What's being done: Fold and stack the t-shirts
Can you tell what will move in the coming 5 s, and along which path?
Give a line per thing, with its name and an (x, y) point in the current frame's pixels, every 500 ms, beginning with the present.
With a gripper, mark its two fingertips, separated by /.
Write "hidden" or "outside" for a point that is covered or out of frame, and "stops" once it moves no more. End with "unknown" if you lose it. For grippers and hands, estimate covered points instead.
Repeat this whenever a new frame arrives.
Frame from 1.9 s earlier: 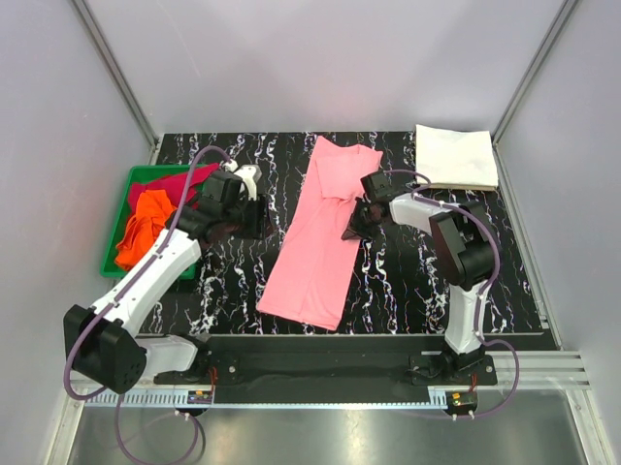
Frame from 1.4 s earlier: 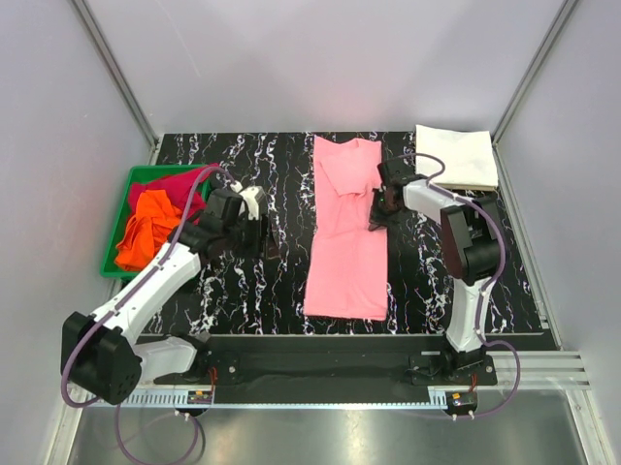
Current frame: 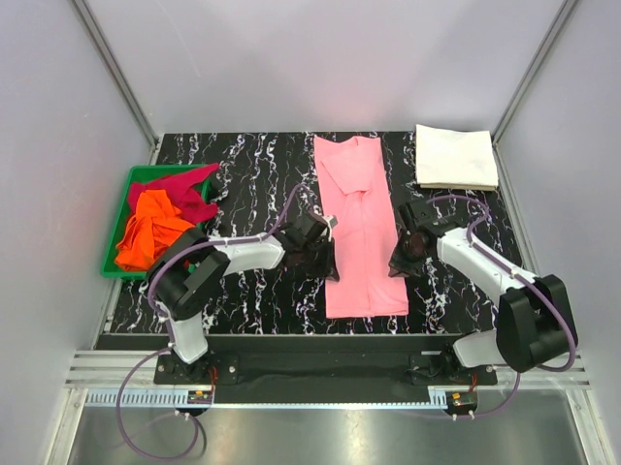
pink t-shirt: (360, 230) (348, 238) stops
robot's left gripper: (338, 279)/(338, 279) (317, 290)/(318, 290) (313, 293)/(318, 294) (313, 291)/(318, 292) (312, 288)/(318, 288) (313, 284)/(320, 285) (312, 283)/(320, 284) (312, 283)/(320, 284) (310, 279)/(321, 280) (300, 288)/(313, 290) (293, 309)/(305, 309)
robot's right gripper: (391, 274)/(391, 274) (392, 309)/(392, 309) (384, 316)/(384, 316) (383, 328)/(383, 328) (386, 330)/(386, 330) (380, 319)/(380, 319) (386, 324)/(386, 324) (385, 324)/(385, 324) (386, 323)/(386, 323) (383, 320)/(390, 322) (381, 325)/(388, 326)

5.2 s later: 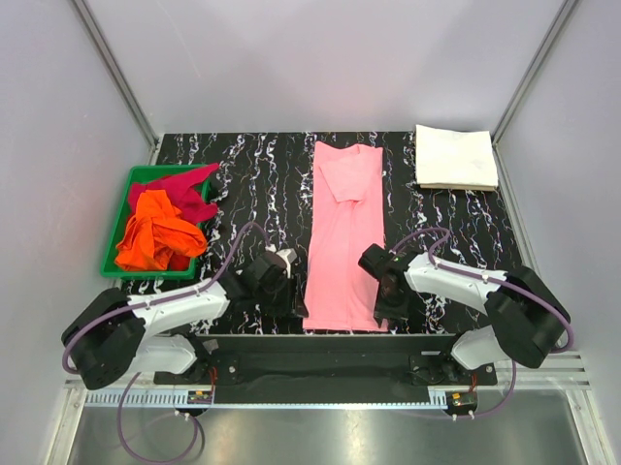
pink t-shirt: (346, 239) (346, 239) (346, 239) (346, 238) (346, 229) (346, 215) (347, 205) (347, 200) stops
robot's left gripper: (297, 314)/(307, 314) (300, 321)/(309, 321) (307, 325)/(308, 325) (310, 322)/(310, 322) (320, 296)/(320, 296) (320, 240)/(320, 240) (318, 210)/(318, 210) (314, 196)/(314, 196) (306, 196)/(316, 193) (313, 192)/(319, 190) (313, 240)/(318, 239)
robot's right gripper: (381, 325)/(388, 327) (382, 326)/(389, 328) (384, 328)/(389, 330) (387, 329)/(387, 329) (379, 304)/(379, 304) (383, 254)/(383, 254) (386, 216)/(386, 216) (386, 196)/(386, 196) (381, 187)/(385, 187) (383, 201)/(386, 201) (380, 234)/(381, 234)

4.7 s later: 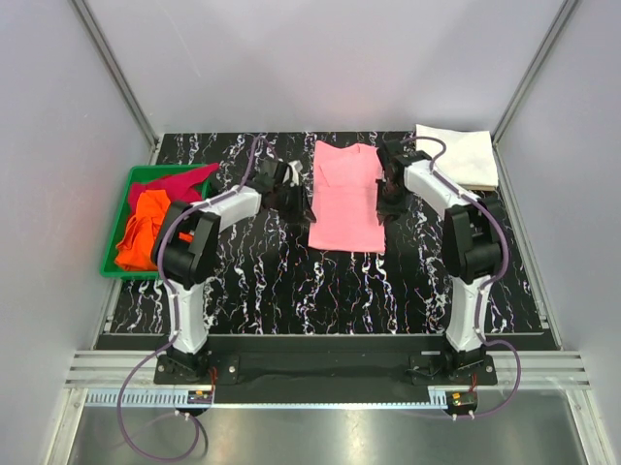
pink t-shirt: (347, 199) (347, 201) (347, 201) (347, 201) (348, 201) (348, 201) (348, 201) (349, 211) (349, 224) (349, 237) (348, 228)
robot's left gripper: (310, 221)/(316, 220) (314, 245)/(320, 245) (310, 242)/(318, 242) (314, 257)/(321, 256) (306, 251)/(316, 249) (308, 257)/(316, 255) (308, 257)/(315, 254) (312, 254)/(312, 254) (309, 263)/(309, 263) (316, 291)/(316, 291) (310, 243)/(310, 243)
robot's right gripper: (381, 224)/(383, 224) (383, 248)/(384, 248) (385, 242)/(386, 242) (383, 254)/(384, 255) (384, 254)/(390, 256) (389, 257)/(396, 261) (385, 253)/(391, 257) (386, 254)/(388, 255) (390, 263)/(390, 263) (401, 275)/(401, 275) (402, 233)/(402, 233)

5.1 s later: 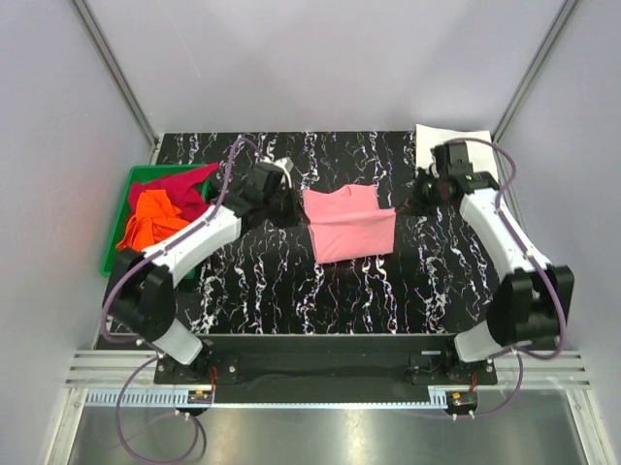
pink t-shirt: (347, 224) (342, 207) stops
robot's left gripper: (308, 222)/(308, 222) (301, 180)/(301, 180) (294, 177)/(303, 174) (317, 197)/(324, 196) (311, 222)/(320, 221) (318, 214)/(327, 214) (308, 231)/(317, 231) (304, 222)/(314, 222) (300, 230)/(309, 229) (308, 227)/(316, 226) (298, 236)/(306, 235)
robot's right gripper: (397, 211)/(397, 211) (378, 175)/(378, 175) (371, 169)/(377, 173) (375, 196)/(376, 197) (377, 226)/(377, 226) (359, 208)/(360, 209) (354, 220)/(355, 220) (360, 223)/(361, 224) (370, 232)/(370, 232) (352, 228)/(352, 228) (347, 232)/(347, 232)

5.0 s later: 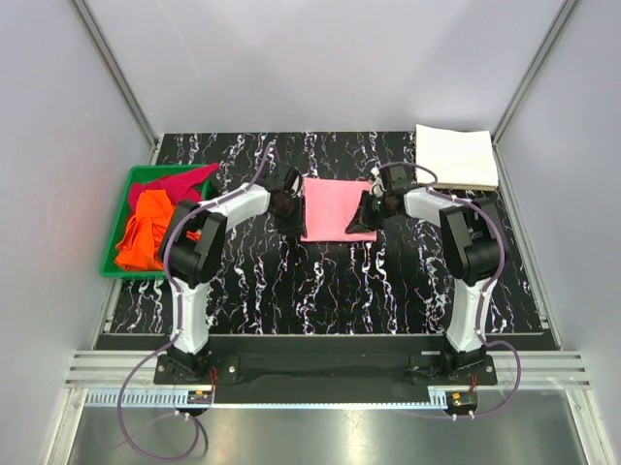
pink t-shirt: (339, 210) (339, 210) (339, 210) (339, 210) (339, 210) (344, 208) (374, 195) (423, 166) (441, 157) (452, 150) (458, 154)
robot's left gripper: (298, 236)/(306, 235) (299, 195)/(309, 195) (305, 200)/(314, 201) (303, 192)/(313, 194) (301, 193)/(311, 194) (301, 193)/(311, 194) (302, 194)/(312, 196) (306, 198)/(315, 199) stops
robot's right gripper: (347, 231)/(347, 231) (356, 226)/(356, 226) (374, 194)/(386, 199) (368, 201)/(382, 207) (367, 204)/(377, 207) (375, 203)/(375, 203) (402, 184)/(402, 184) (440, 142)/(440, 142) (466, 132)/(466, 132) (482, 127)/(482, 127) (493, 150)/(493, 150)

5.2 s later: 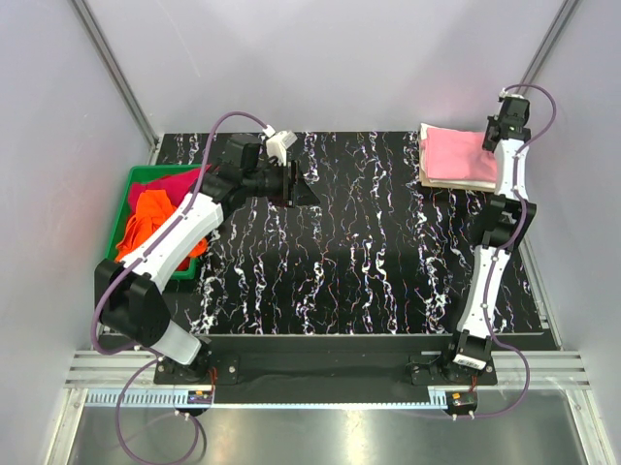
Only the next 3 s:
robot's left gripper: (309, 200)/(320, 201) (309, 201)/(320, 202) (309, 201)/(320, 202) (309, 202)/(321, 203) (296, 196)/(310, 198) (272, 175)/(300, 182) (273, 175)/(300, 183)
robot's right gripper: (492, 147)/(492, 147) (485, 143)/(493, 146) (484, 158)/(485, 158) (483, 170)/(485, 170) (409, 171)/(425, 178) (393, 176)/(418, 188) (396, 176)/(421, 190)

